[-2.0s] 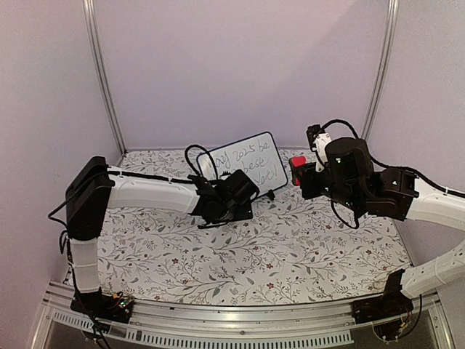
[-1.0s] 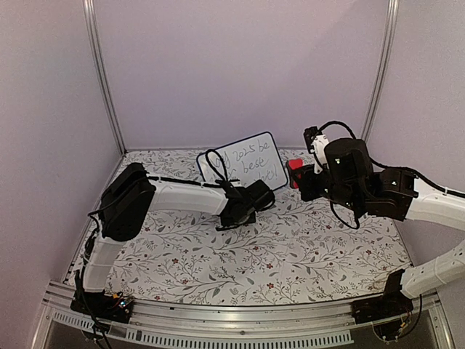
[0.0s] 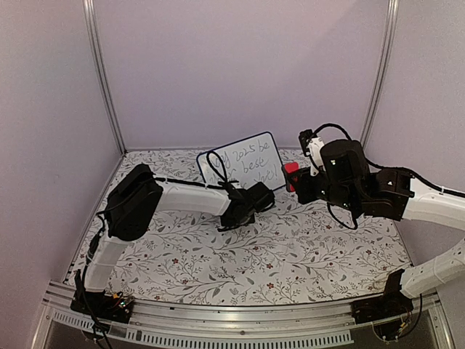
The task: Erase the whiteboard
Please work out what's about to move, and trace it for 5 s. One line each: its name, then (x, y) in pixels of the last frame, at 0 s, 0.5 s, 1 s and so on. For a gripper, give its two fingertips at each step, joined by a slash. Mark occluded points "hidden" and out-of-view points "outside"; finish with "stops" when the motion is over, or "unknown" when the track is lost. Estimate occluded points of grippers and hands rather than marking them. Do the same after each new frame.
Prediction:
blue-framed whiteboard: (243, 170) (243, 170) (244, 173) (240, 183) (243, 188) stops
red eraser: (291, 177) (289, 179) (287, 181) (285, 183) (285, 184) (285, 183) (285, 183) (281, 186) (278, 189) (276, 192) (272, 194)
robot's left gripper: (228, 213)/(238, 212) (228, 212)/(233, 211) (225, 213)/(228, 213) (220, 228)/(223, 227) (219, 238)/(235, 236) (196, 218)/(224, 216) (167, 195)/(190, 192) (182, 173)/(196, 169) (191, 164)/(199, 161) (194, 167)/(198, 166) (193, 177)/(195, 176)
robot's right gripper: (289, 176)/(295, 174) (287, 178)/(293, 176) (286, 181)/(292, 179) (284, 182)/(290, 180) (284, 183)/(290, 181) (284, 182)/(291, 180) (284, 182)/(290, 180) (280, 184)/(286, 182) (277, 188)/(282, 186) (275, 191)/(280, 189) (271, 194)/(276, 192)

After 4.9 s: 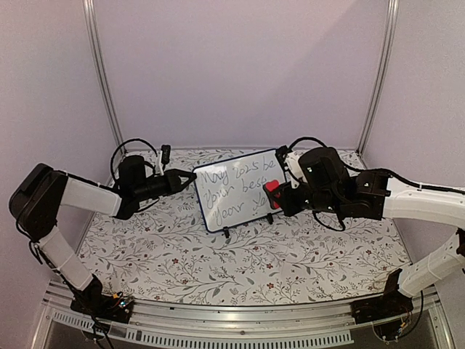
red eraser: (272, 194) (270, 195) (270, 195) (264, 199) (241, 185) (230, 180) (224, 184) (221, 185) (218, 183) (217, 186) (215, 189)
robot's left gripper: (192, 177)/(195, 175) (193, 180)/(194, 180) (198, 187)/(199, 187) (189, 190)/(198, 186) (180, 165)/(194, 159) (190, 175)/(202, 168) (190, 176)/(201, 170) (188, 178)/(198, 173) (191, 181)/(198, 177) (195, 185)/(200, 183) (199, 186)/(201, 185)
robot's right gripper: (271, 194)/(277, 192) (269, 194)/(274, 192) (269, 195)/(274, 192) (263, 199)/(269, 196) (242, 186)/(247, 182) (226, 181)/(232, 176) (223, 184)/(228, 179) (220, 186)/(225, 182) (218, 183)/(223, 179) (217, 188)/(221, 184) (214, 189)/(219, 185)

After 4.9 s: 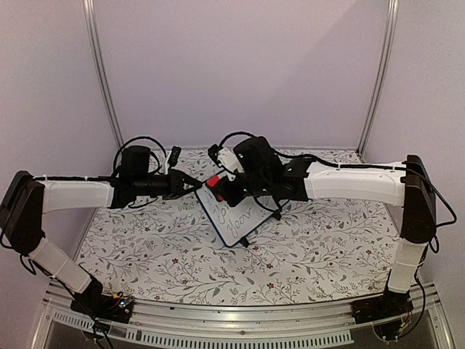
red eraser: (215, 188) (214, 194) (213, 193) (212, 194) (216, 200) (220, 208) (214, 202) (225, 215) (215, 202) (224, 209) (221, 195)
robot's right gripper: (215, 189)/(219, 186) (214, 195)/(219, 192) (211, 191)/(216, 187) (212, 195)/(217, 192) (216, 202)/(220, 198) (221, 210)/(225, 207) (213, 200)/(217, 196) (227, 219)/(231, 215) (215, 201)/(219, 198) (224, 210)/(228, 207) (223, 197)/(227, 194)

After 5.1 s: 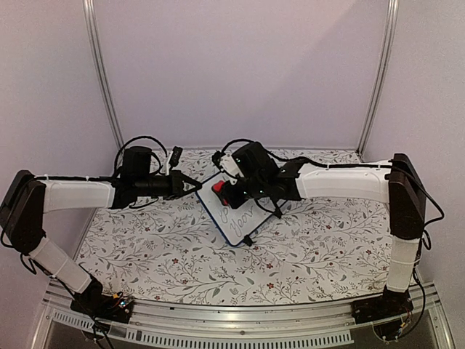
red eraser: (221, 193) (224, 195) (227, 198) (230, 198) (225, 190) (227, 190) (238, 190) (244, 176) (239, 178) (235, 179) (232, 181)
robot's left gripper: (200, 186)/(200, 186) (200, 187)/(200, 187) (200, 186)/(200, 186) (200, 187)/(200, 186) (200, 186)/(200, 186) (200, 187)/(200, 186) (197, 188)/(202, 185) (189, 154)/(201, 148) (205, 178)/(215, 176) (209, 179)/(215, 178) (211, 178)/(214, 178)
robot's right gripper: (222, 193)/(226, 190) (229, 202)/(233, 199) (225, 193)/(229, 190) (230, 197)/(234, 194) (225, 188)/(230, 186) (230, 195)/(235, 192) (236, 197)/(241, 194) (250, 171)/(254, 168) (244, 178)/(248, 175) (236, 185)/(240, 182) (231, 183)/(235, 180)

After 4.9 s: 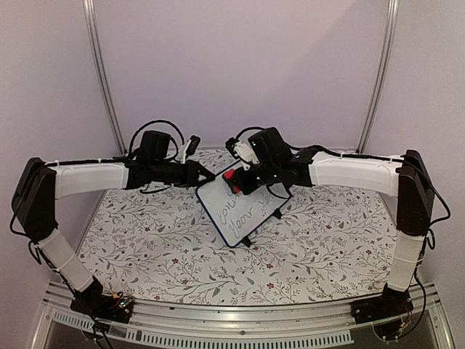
red eraser: (232, 181) (232, 184) (233, 188) (237, 196) (239, 201) (235, 195) (231, 191) (239, 202) (234, 186) (240, 193) (238, 185)
robot's right gripper: (231, 181)/(235, 179) (231, 185)/(235, 182) (231, 190)/(236, 188) (236, 198)/(240, 196) (239, 204)/(243, 201) (235, 197)/(239, 195) (228, 191)/(232, 188) (239, 203)/(242, 201) (233, 181)/(237, 179) (242, 196)/(246, 194) (240, 189)/(244, 187)

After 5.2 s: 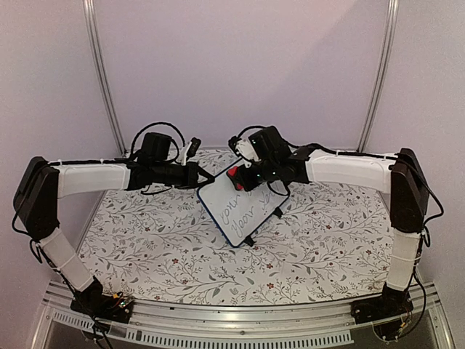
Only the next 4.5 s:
red eraser: (235, 178) (243, 190) (244, 189) (241, 180) (247, 190) (248, 190) (249, 189) (246, 181) (247, 179) (251, 185)
robot's right gripper: (236, 178)/(240, 176) (244, 192)/(248, 189) (244, 190)/(248, 187) (240, 181)/(244, 179) (248, 193)/(252, 191) (241, 177)/(245, 175) (249, 189)/(253, 187) (244, 176)/(248, 174) (246, 179)/(250, 177) (250, 184)/(254, 182)

